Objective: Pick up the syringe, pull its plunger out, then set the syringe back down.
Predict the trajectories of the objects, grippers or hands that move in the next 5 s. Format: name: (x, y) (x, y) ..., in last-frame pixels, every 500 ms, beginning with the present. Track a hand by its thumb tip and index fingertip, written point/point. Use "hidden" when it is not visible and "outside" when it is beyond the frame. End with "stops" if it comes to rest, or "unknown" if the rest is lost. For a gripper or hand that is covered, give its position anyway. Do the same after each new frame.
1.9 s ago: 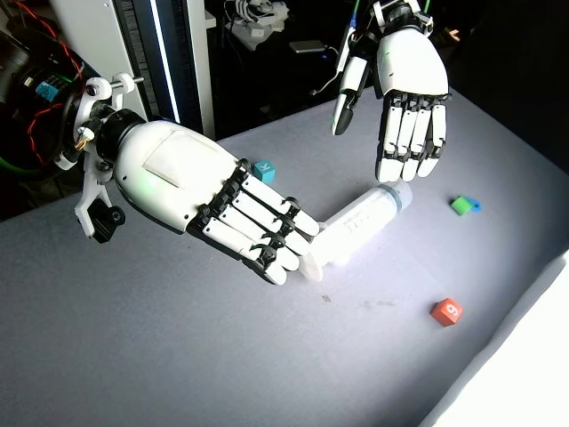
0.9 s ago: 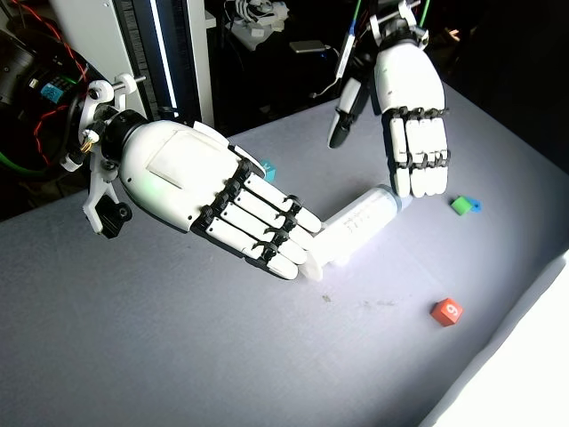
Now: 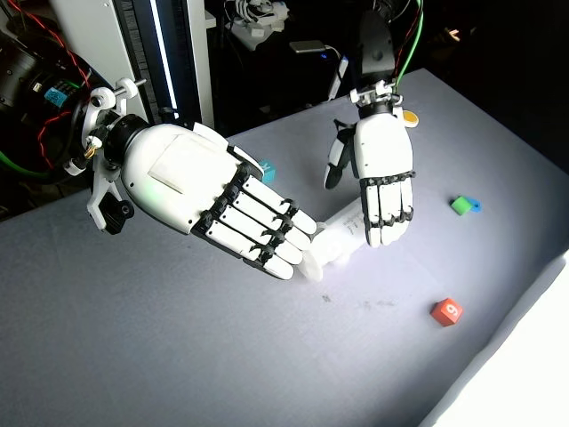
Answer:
large translucent plastic syringe: (357, 228) (357, 227) (351, 222) (352, 204) (352, 187) (356, 177) (366, 175) (369, 172) (362, 171) (353, 171) (338, 175)
left robot hand: (262, 174)/(316, 230) (261, 176)/(312, 230) (261, 176)/(313, 230) (268, 162)/(315, 231) (275, 148)/(317, 231) (272, 175)/(318, 225) (292, 194)/(338, 218) (319, 197)/(374, 217) (314, 197)/(362, 214) (299, 196)/(339, 212) (276, 199)/(321, 215)
right robot hand: (328, 189)/(374, 246) (330, 204)/(372, 263) (338, 212)/(364, 244) (337, 193)/(362, 230) (336, 175)/(360, 215) (340, 162)/(365, 209) (348, 161)/(376, 207) (348, 160)/(377, 205) (344, 157)/(372, 205) (339, 154)/(365, 204) (335, 153)/(361, 204)

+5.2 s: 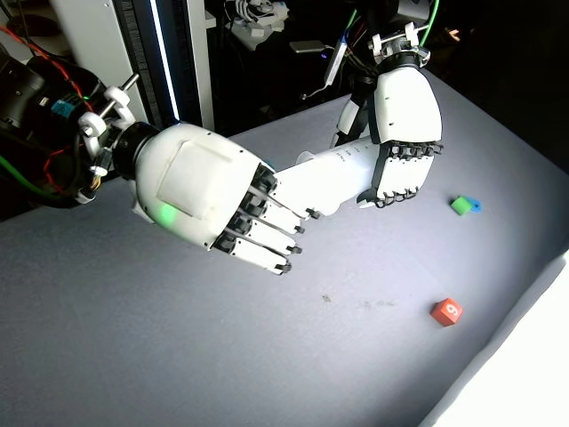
large translucent plastic syringe: (333, 177) (324, 180) (316, 182) (310, 185) (307, 186) (307, 187) (309, 189) (326, 196) (344, 206) (353, 213) (352, 215)
left robot hand: (267, 201)/(314, 217) (254, 204)/(304, 221) (242, 206)/(294, 224) (231, 209)/(285, 226) (224, 211)/(279, 228) (225, 206)/(279, 232) (233, 191)/(284, 242) (253, 158)/(313, 268) (254, 163)/(313, 267) (255, 166)/(312, 262) (255, 168)/(313, 261)
right robot hand: (334, 153)/(359, 205) (336, 152)/(361, 204) (337, 152)/(362, 203) (339, 152)/(363, 203) (340, 151)/(364, 202) (341, 151)/(366, 202) (342, 152)/(367, 202) (350, 156)/(379, 200) (360, 166)/(391, 207) (367, 175)/(394, 213) (359, 182)/(390, 213)

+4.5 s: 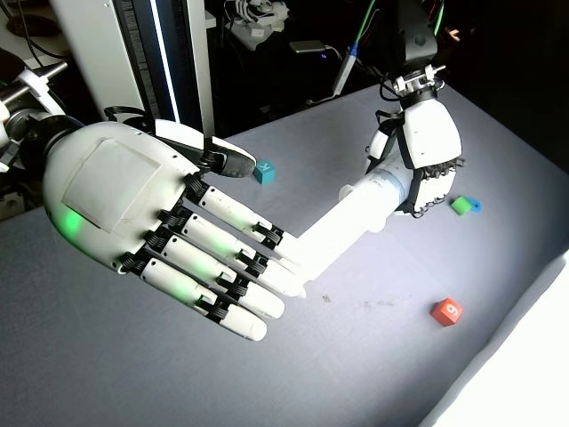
large translucent plastic syringe: (353, 213) (352, 215) (352, 217) (356, 220) (359, 223) (363, 227) (367, 231) stops
left robot hand: (255, 166)/(312, 262) (255, 168)/(313, 261) (255, 169)/(314, 259) (255, 169)/(315, 258) (256, 168)/(317, 256) (254, 167)/(316, 253) (246, 167)/(306, 252) (244, 167)/(304, 251) (246, 166)/(306, 246) (246, 164)/(308, 241) (247, 182)/(289, 230)
right robot hand: (367, 175)/(394, 213) (359, 182)/(390, 213) (354, 188)/(389, 216) (354, 189)/(393, 221) (353, 191)/(397, 226) (351, 192)/(397, 230) (352, 191)/(398, 230) (354, 189)/(403, 230) (351, 180)/(411, 225) (345, 163)/(422, 218) (351, 140)/(408, 178)

